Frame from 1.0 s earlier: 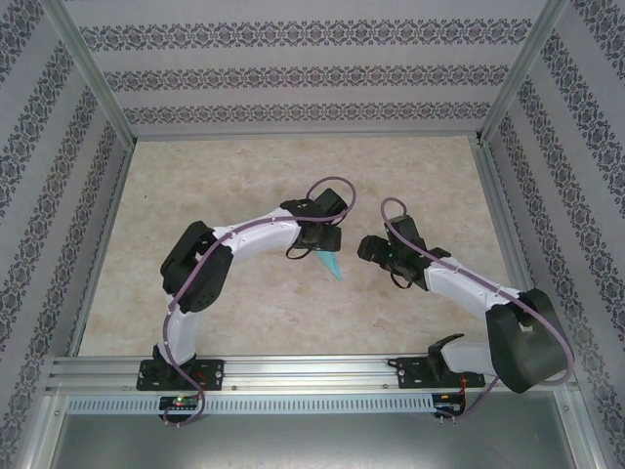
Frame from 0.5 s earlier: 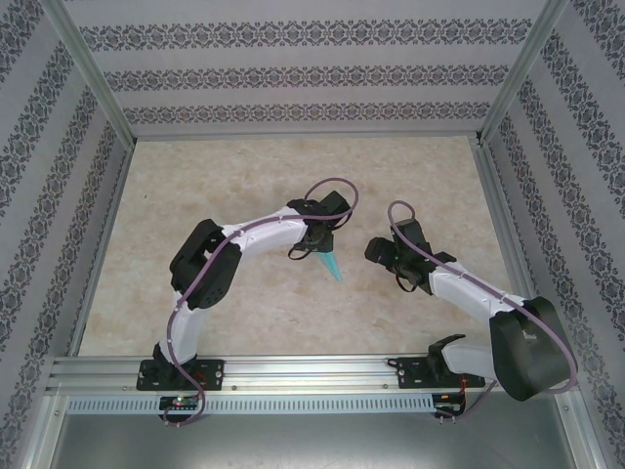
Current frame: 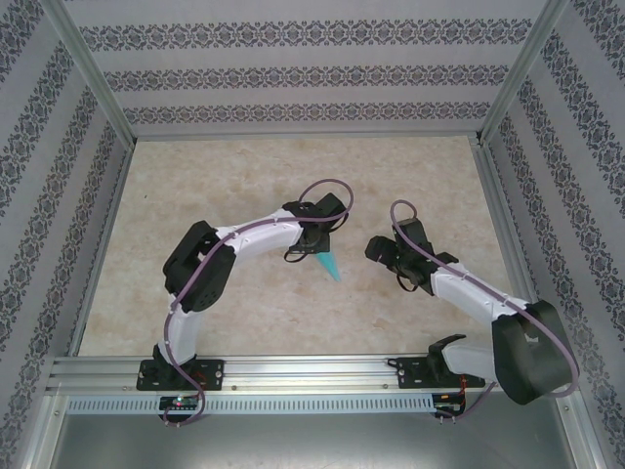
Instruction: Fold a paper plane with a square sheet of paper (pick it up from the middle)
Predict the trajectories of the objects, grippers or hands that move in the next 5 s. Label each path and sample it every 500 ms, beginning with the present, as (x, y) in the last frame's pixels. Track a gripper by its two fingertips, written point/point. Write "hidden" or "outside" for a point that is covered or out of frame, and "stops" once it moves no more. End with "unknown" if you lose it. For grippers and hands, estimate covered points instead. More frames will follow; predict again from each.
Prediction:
teal paper plane: (319, 240) (331, 234) (333, 245) (335, 255) (335, 255) (335, 255) (335, 255) (336, 254) (337, 252) (333, 242) (326, 228)
robot's left gripper: (309, 246)/(309, 246) (318, 233)/(318, 233) (329, 250)/(329, 250) (323, 253)/(323, 253) (323, 253)/(323, 253) (322, 252)/(322, 252) (322, 253)/(322, 253) (320, 253)/(323, 253) (274, 243)/(291, 237) (253, 249)/(280, 240) (236, 246)/(268, 234)
robot's right gripper: (372, 249)/(396, 261) (370, 241)/(392, 253) (350, 251)/(362, 256) (337, 254)/(348, 257) (334, 256)/(344, 259) (329, 265)/(345, 268) (326, 268)/(340, 271) (336, 267)/(337, 267) (341, 260)/(345, 260) (336, 263)/(342, 263) (332, 250)/(335, 250)

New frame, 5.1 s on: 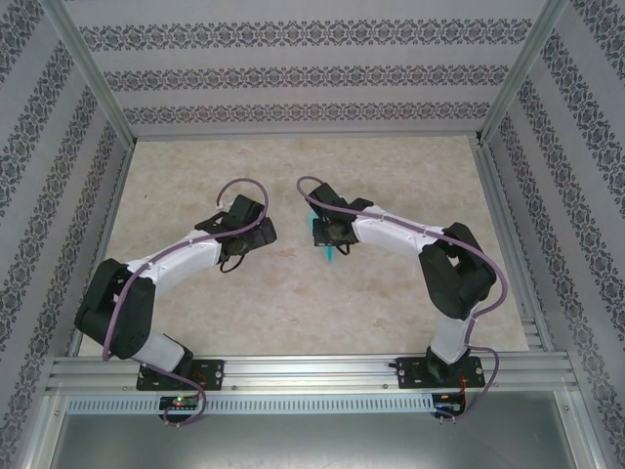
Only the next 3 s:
teal paper plane: (324, 225) (321, 220) (318, 215) stops
robot's left gripper: (233, 244)/(265, 232) (227, 250)/(260, 239) (225, 249)/(258, 238) (197, 216)/(231, 202) (153, 236)/(187, 222) (174, 218)/(209, 214) (185, 216)/(219, 216)
robot's right gripper: (326, 238)/(328, 238) (317, 224)/(321, 224) (315, 226)/(322, 226) (332, 173)/(367, 176) (428, 211)/(463, 222) (419, 201)/(454, 207) (413, 205)/(447, 209)

